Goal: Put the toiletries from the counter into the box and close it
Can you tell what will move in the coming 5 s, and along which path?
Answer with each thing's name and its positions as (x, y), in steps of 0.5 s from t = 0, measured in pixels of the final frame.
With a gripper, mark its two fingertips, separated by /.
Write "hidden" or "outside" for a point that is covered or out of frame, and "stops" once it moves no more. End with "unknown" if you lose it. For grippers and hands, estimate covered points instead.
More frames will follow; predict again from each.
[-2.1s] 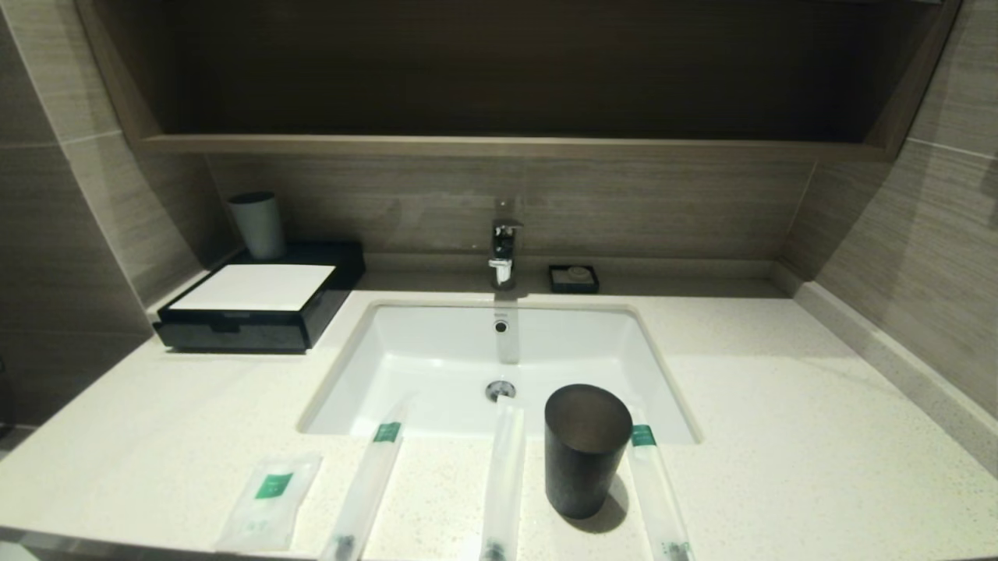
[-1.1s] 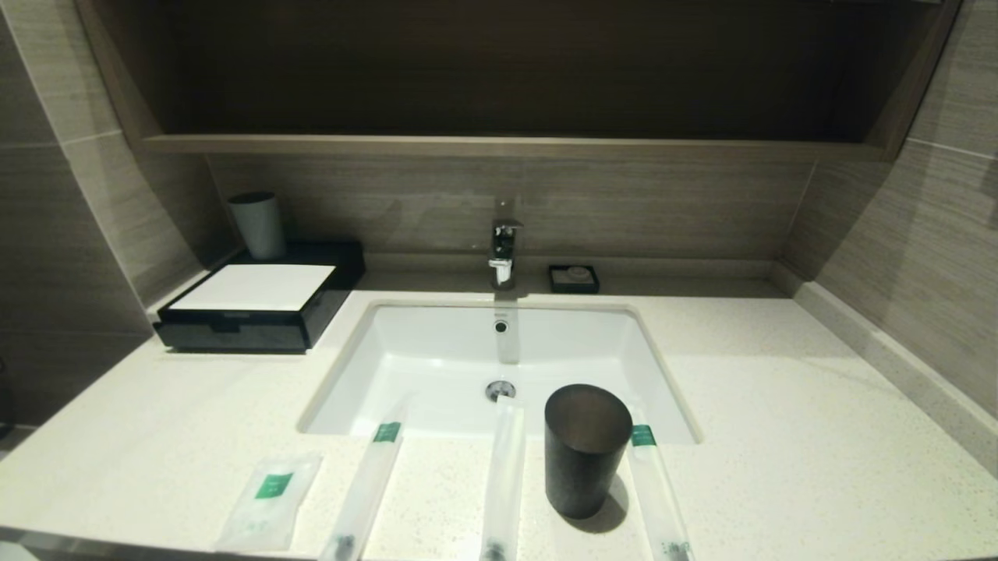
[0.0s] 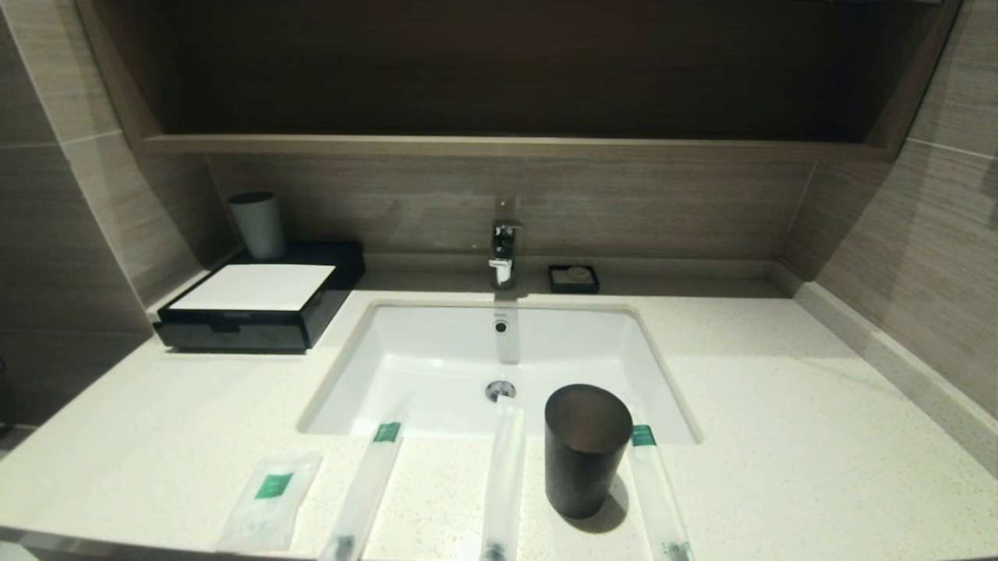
robot's left gripper: outside outside outside outside outside (28, 294)/(32, 295) (151, 292)/(154, 292) (195, 302)/(197, 302) (191, 297)/(193, 297) (211, 303)/(213, 303) (213, 292)/(215, 292)

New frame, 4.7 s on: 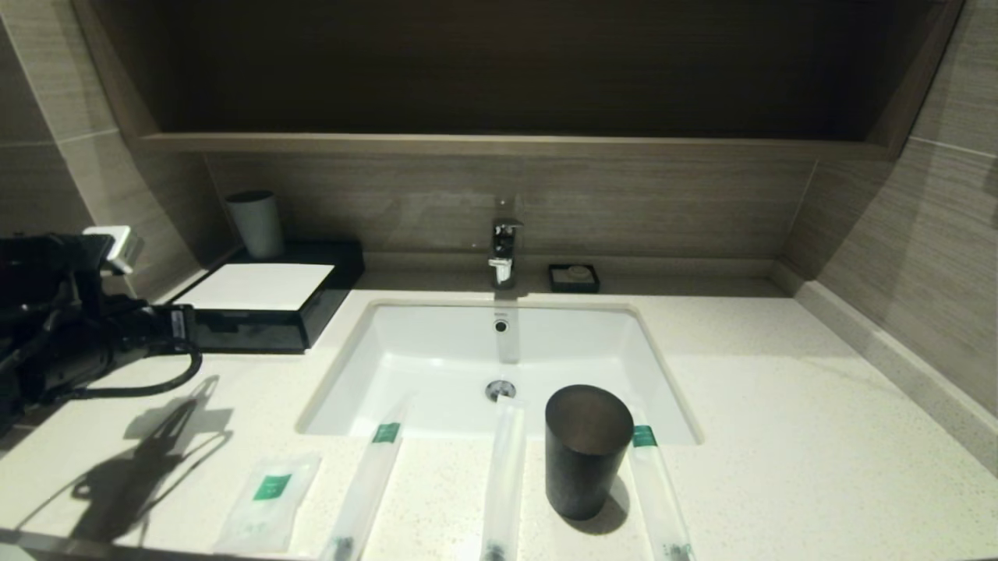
robot's left gripper: (208, 293)/(210, 293) (220, 298)/(222, 297) (230, 303)/(232, 302) (233, 299)/(234, 299) (236, 300)/(238, 300) (239, 302)/(241, 302) (241, 302)/(242, 301) (244, 302)/(246, 302) stops

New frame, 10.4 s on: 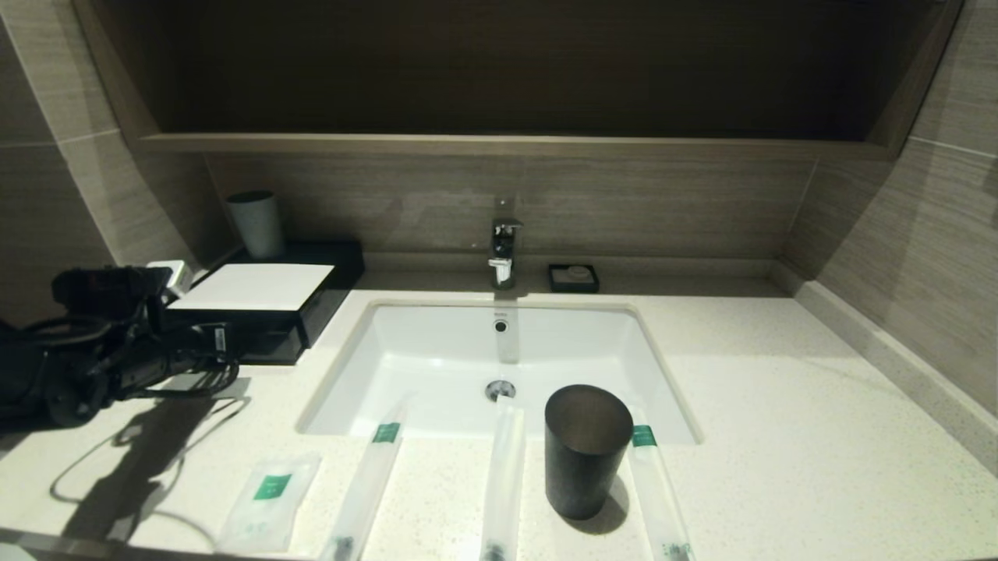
black box drawer: (239, 327) (236, 331) (233, 335) (229, 338) (224, 344) (220, 347) (217, 350) (212, 354) stops
robot's left gripper: (249, 313)/(251, 313) (246, 315)/(248, 315) (244, 320)/(246, 320) (242, 325)/(244, 325) (236, 333)/(238, 333) (234, 338)/(235, 338) (229, 346)/(231, 346) (226, 354)/(228, 354) (220, 349)/(222, 349) (217, 348)/(219, 348) (200, 326)/(202, 326)

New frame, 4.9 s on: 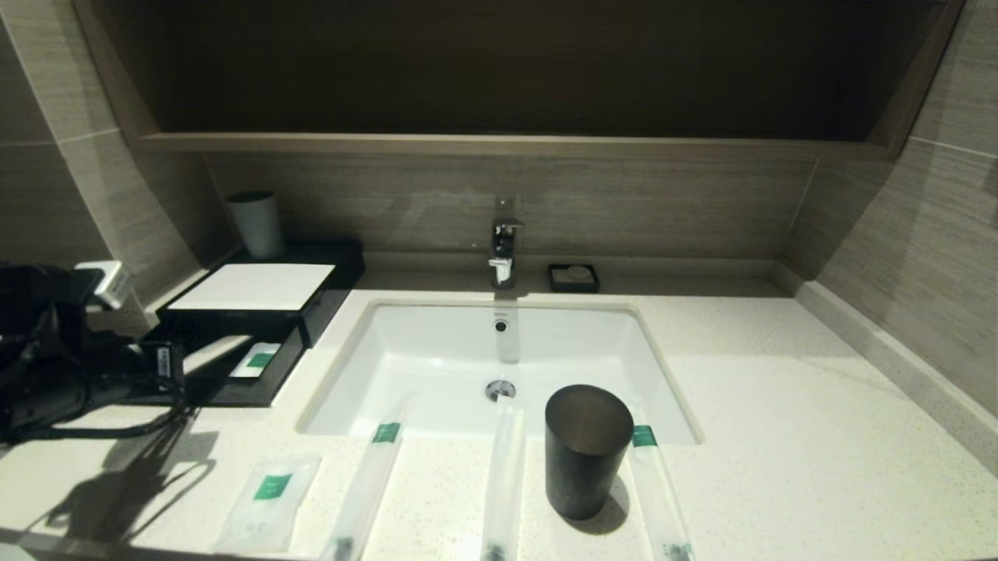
robot's left gripper: (204, 331)/(206, 331) (197, 330)/(199, 330) (244, 365)/(246, 365) (284, 397)/(285, 397) (288, 406)/(289, 406) (304, 430)/(305, 431) (322, 442)/(324, 443) (344, 455)/(346, 456) (361, 466)/(363, 467) (348, 459)/(398, 475) (339, 459)/(410, 486)

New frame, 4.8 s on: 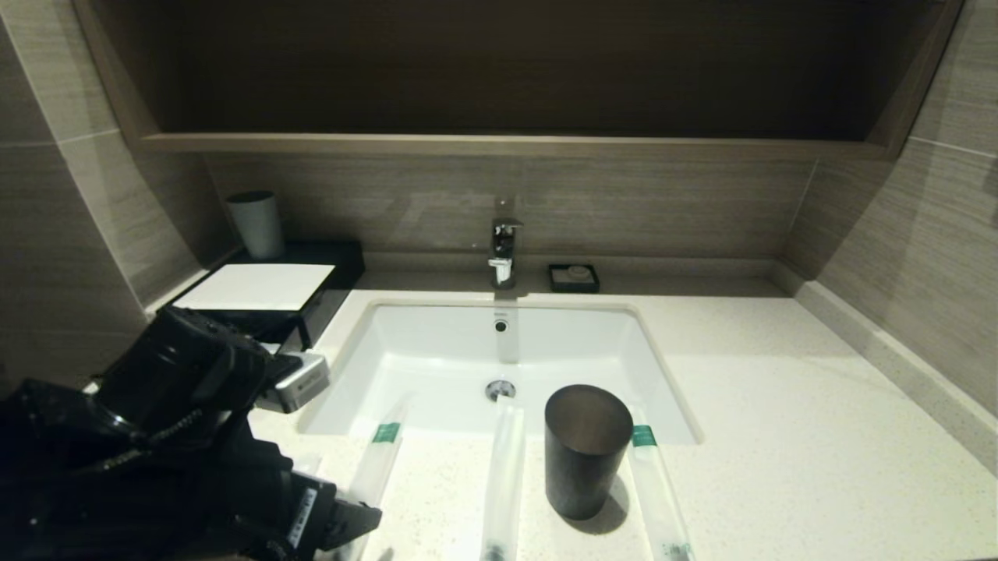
robot's left gripper: (343, 459)/(408, 482) (340, 457)/(418, 486) (343, 458)/(431, 477) (352, 465)/(441, 488) (347, 463)/(437, 485) (351, 463)/(441, 484) (350, 462)/(439, 483) (351, 465)/(440, 488) (351, 466)/(440, 490) (357, 470)/(431, 489) (390, 478)/(396, 480)

